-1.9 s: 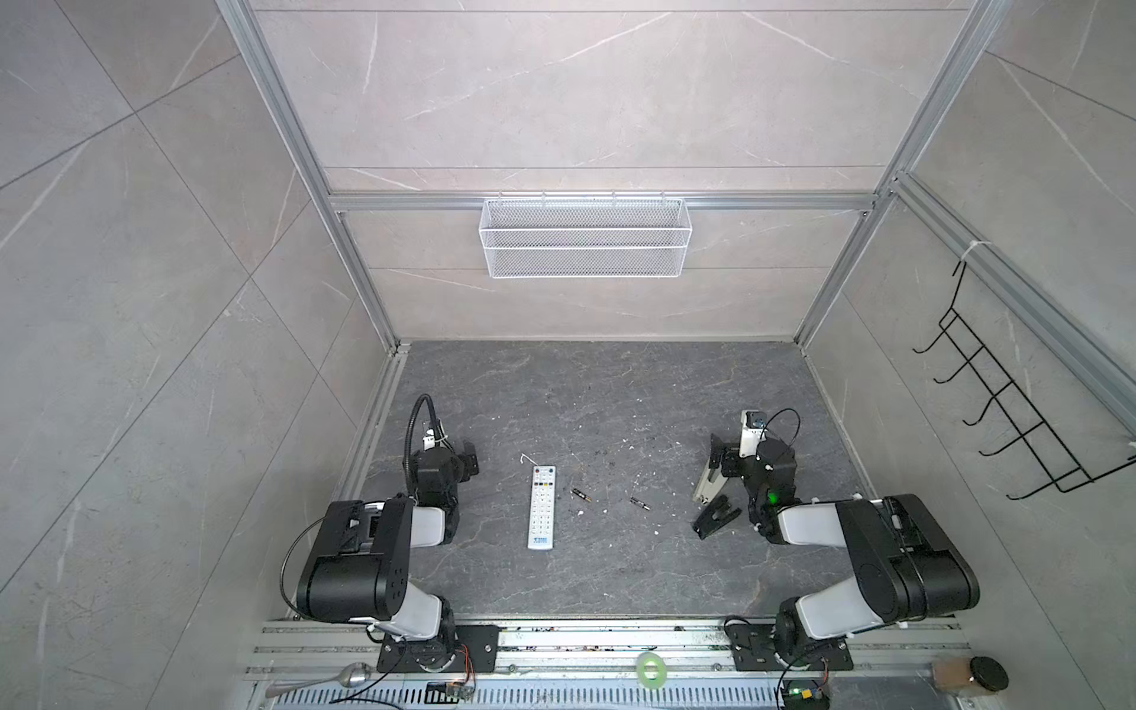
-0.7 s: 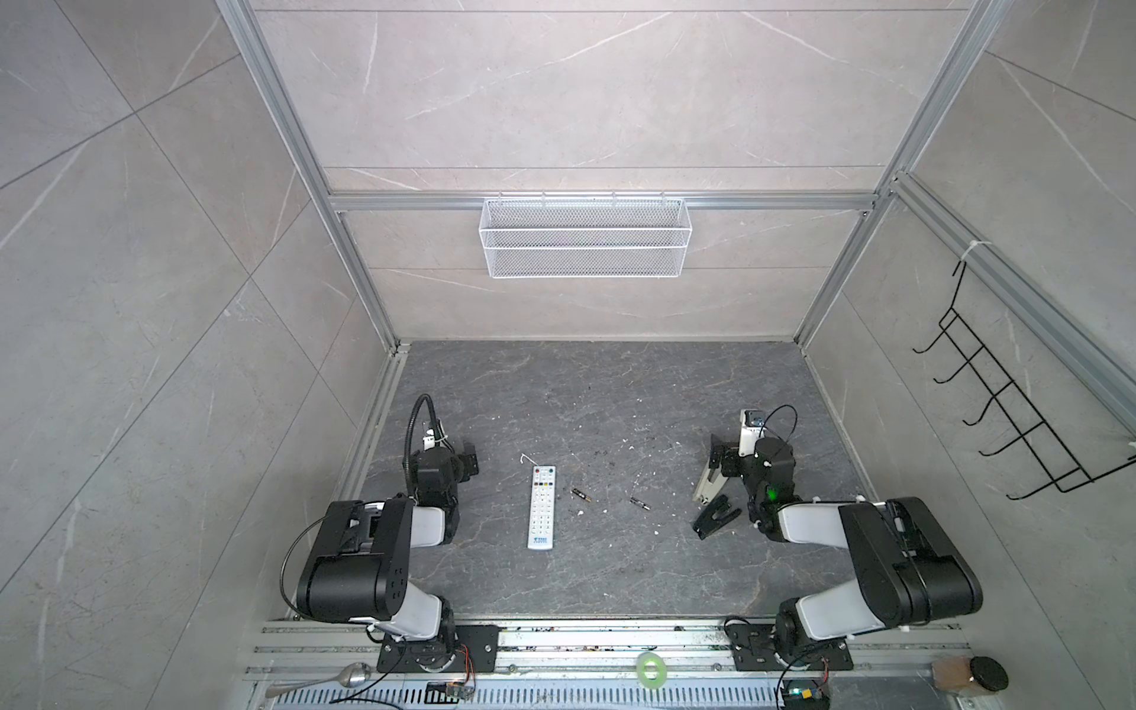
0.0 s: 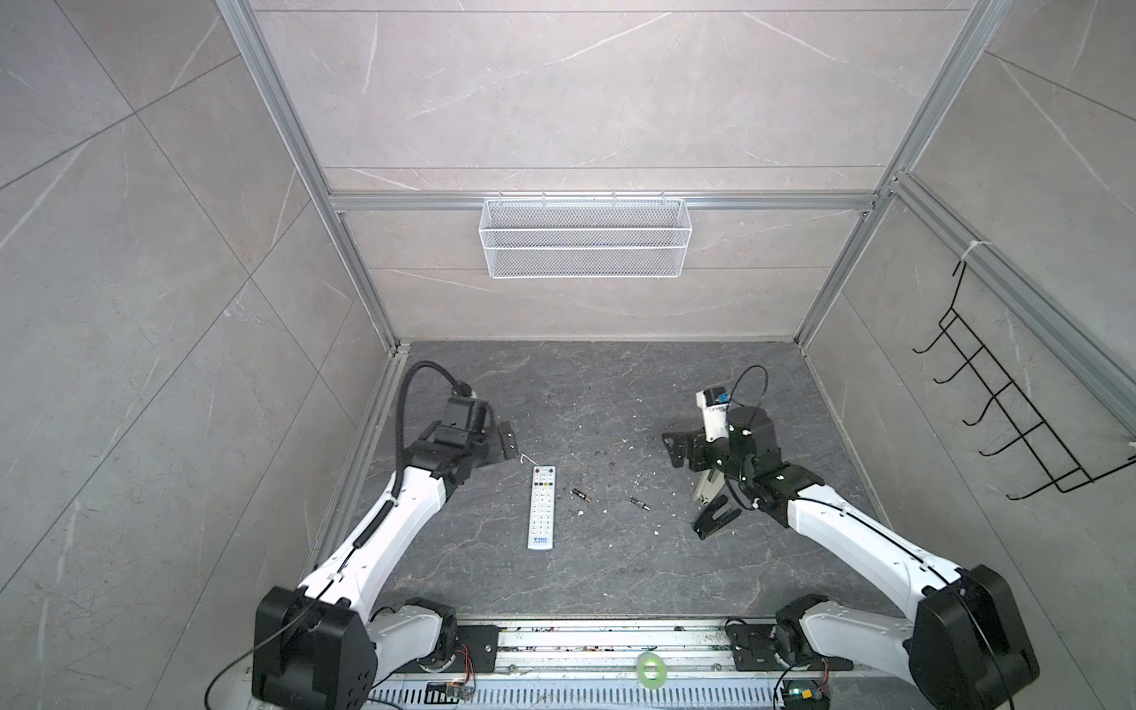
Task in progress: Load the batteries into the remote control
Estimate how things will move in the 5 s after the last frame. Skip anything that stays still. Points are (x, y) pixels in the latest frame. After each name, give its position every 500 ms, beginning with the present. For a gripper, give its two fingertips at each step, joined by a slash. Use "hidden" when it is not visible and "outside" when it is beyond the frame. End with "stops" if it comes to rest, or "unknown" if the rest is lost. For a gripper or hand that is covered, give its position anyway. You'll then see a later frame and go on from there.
white remote control: (541, 508) (541, 508) (541, 508) (543, 508) (540, 512) (545, 493) (559, 472) (574, 472) (583, 475) stops
left gripper: (517, 454)/(511, 433) (564, 476)/(524, 476) (567, 481)/(525, 481) (562, 484)/(529, 484) (554, 491)/(528, 491) (559, 467)/(532, 470) (572, 445)/(550, 448) (585, 447)/(567, 447) (594, 453)/(578, 448) stops
right gripper: (675, 467)/(662, 437) (648, 486)/(628, 458) (646, 488)/(627, 459) (646, 488)/(627, 460) (654, 491)/(633, 463) (658, 530)/(627, 493) (601, 520)/(613, 484) (594, 513)/(605, 471) (591, 512)/(598, 467) (586, 516)/(589, 474) (579, 520)/(579, 485)

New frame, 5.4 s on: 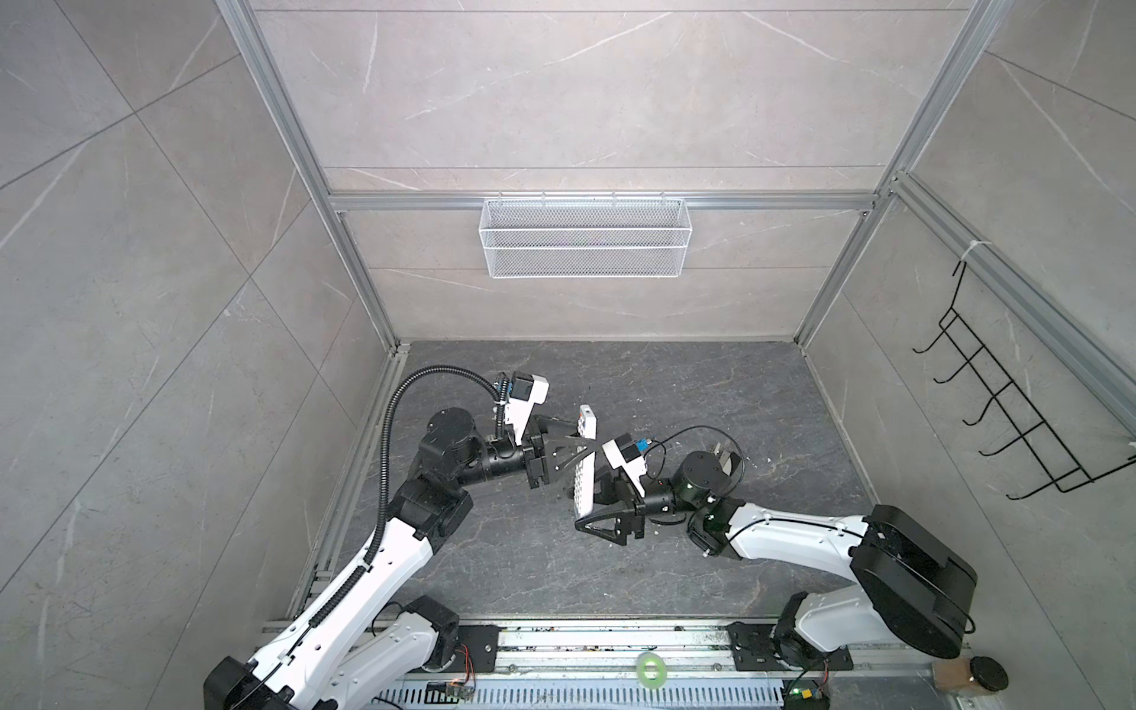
white remote control: (584, 467) (584, 467) (588, 448) (588, 447) (585, 450) (583, 453) (568, 468) (560, 484) (559, 492) stops
white battery cover: hidden hidden (593, 476) (592, 478) (592, 481) (590, 483) (572, 501) (562, 521) (560, 530) stops
left gripper: (595, 446)/(579, 442) (595, 447)/(579, 436) (573, 447)/(555, 426) (577, 441)/(557, 427) (589, 434)/(567, 430) (594, 430)/(573, 431) (584, 445)/(566, 448) (575, 457)/(560, 462) stops
right gripper: (575, 524)/(572, 493) (573, 520)/(573, 501) (573, 493)/(583, 490) (573, 488)/(587, 487) (573, 490)/(588, 488) (572, 492)/(588, 488) (570, 527)/(598, 505) (562, 563)/(569, 505) (556, 563)/(560, 500) stops

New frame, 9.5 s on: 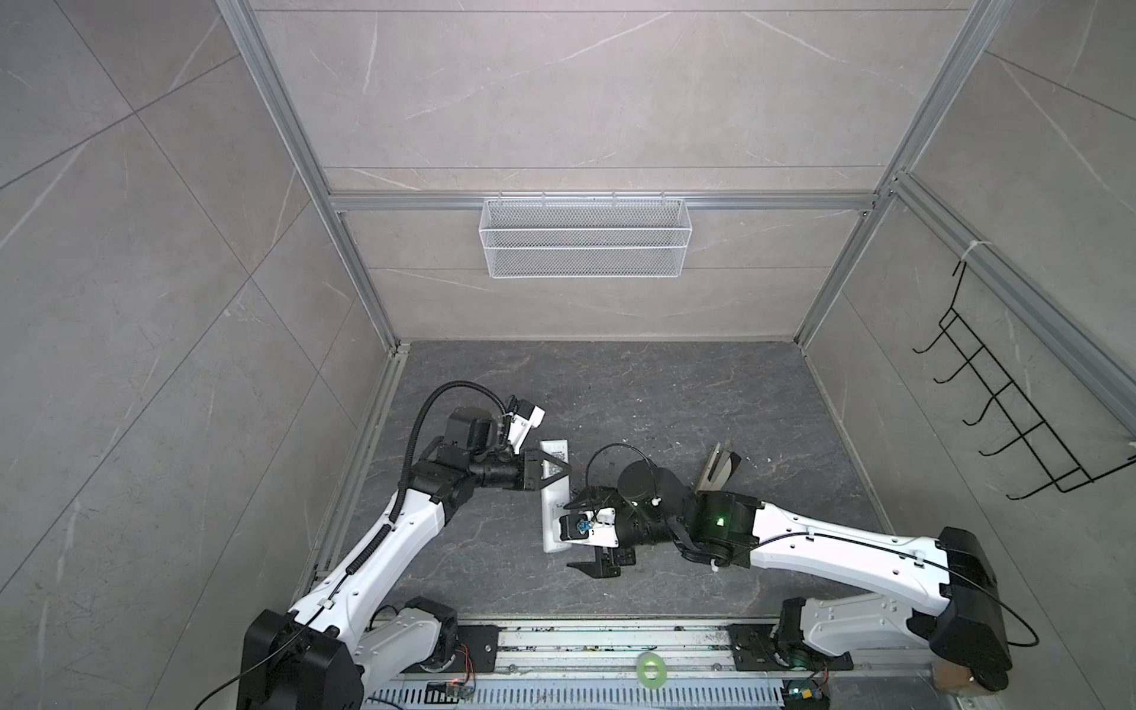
left gripper: (572, 469)/(556, 472) (570, 467)/(556, 470) (570, 467)/(556, 470) (570, 469)/(556, 472) (570, 469)/(556, 472) (570, 467)/(556, 470) (550, 460)/(534, 465) stops
right gripper: (564, 564)/(563, 506) (554, 557)/(554, 499) (554, 557)/(552, 502) (554, 556)/(554, 502) (556, 559)/(554, 502) (550, 550)/(550, 497) (540, 520)/(552, 515) (532, 516)/(546, 513) (536, 506)/(549, 509) stops

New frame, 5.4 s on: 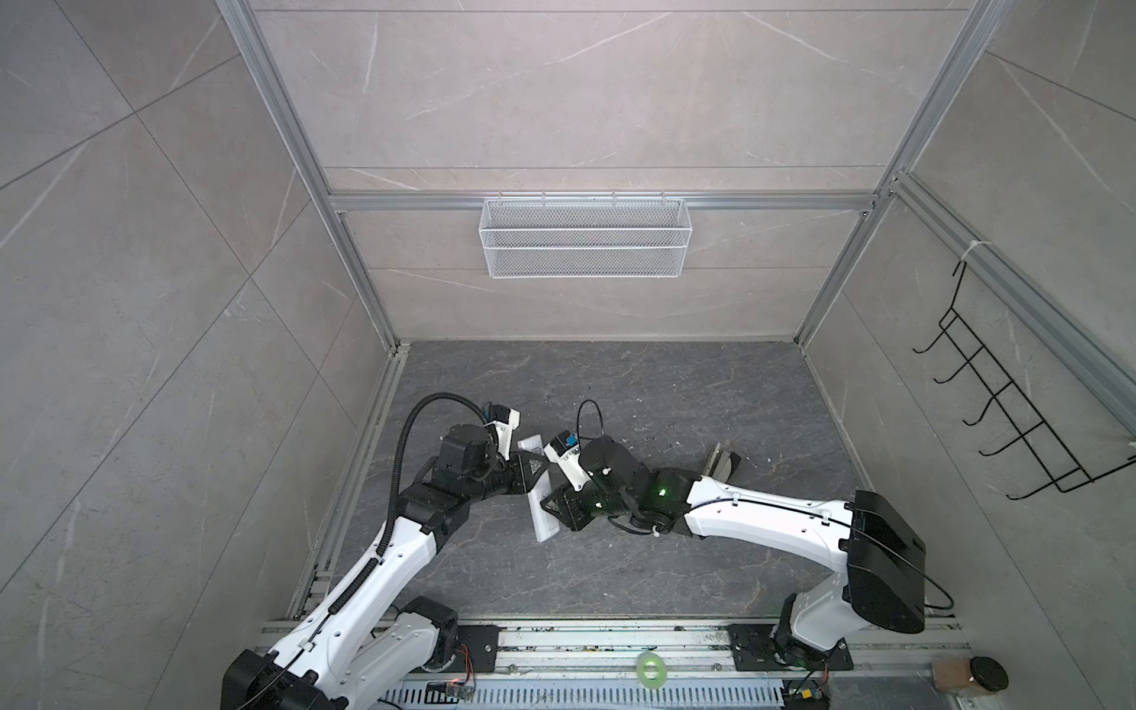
white battery cover: (547, 524) (547, 524) (547, 524) (547, 524) (547, 524) (547, 524) (547, 524) (553, 528) (586, 542) (619, 556) (619, 556)
right gripper: (540, 504)/(550, 508) (542, 505)/(553, 508) (540, 507)/(552, 508) (537, 507)/(549, 509) (539, 507)/(549, 509) (542, 506)/(552, 509) (543, 506)/(554, 509) (545, 508)/(557, 509) (548, 512)/(561, 507) (550, 517)/(566, 506) (583, 500)/(590, 492)

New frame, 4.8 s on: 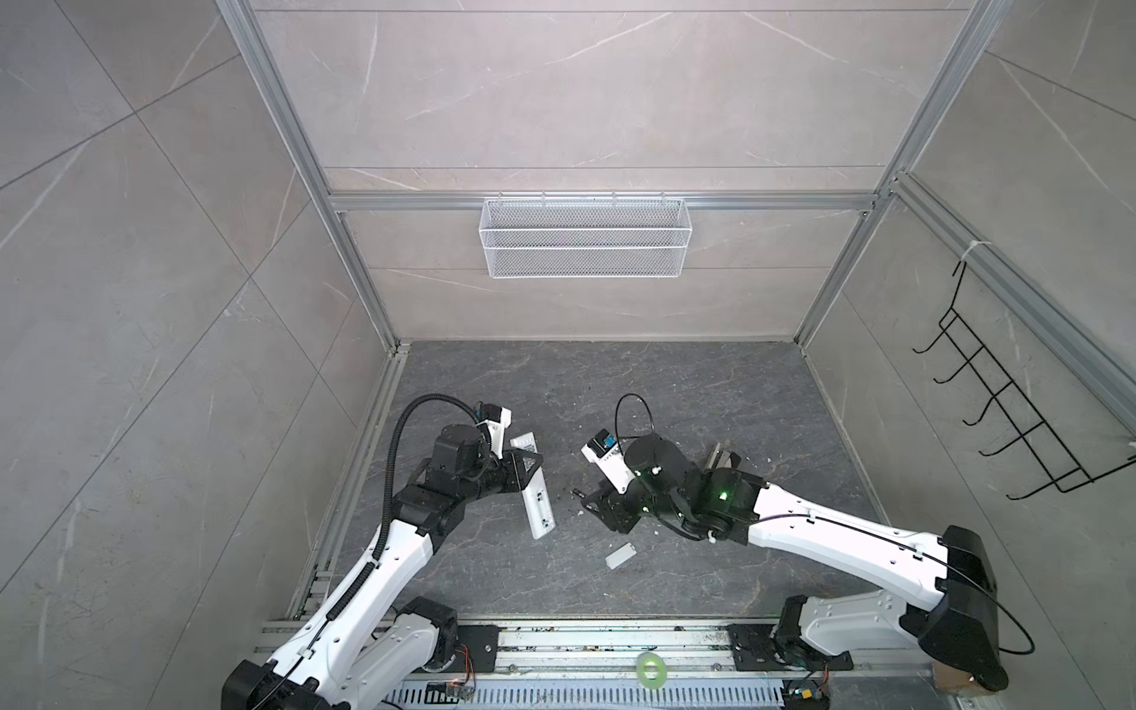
small black battery: (579, 493) (579, 493) (579, 493) (579, 493) (579, 493) (579, 493) (581, 493) (579, 484) (557, 495) (547, 495) (542, 497)
left gripper: (543, 458)/(527, 463) (534, 463)/(520, 469) (534, 465)/(520, 470) (529, 463)/(515, 469) (524, 460)/(509, 467) stops
right gripper: (580, 504)/(588, 495) (586, 493)/(595, 486) (579, 506)/(573, 490) (580, 504)/(572, 490) (582, 503)/(570, 490) (582, 500)/(572, 490) (582, 499)/(577, 491) (579, 489)/(581, 482) (557, 501)/(559, 493) (547, 501)/(549, 494) (542, 502)/(543, 495)

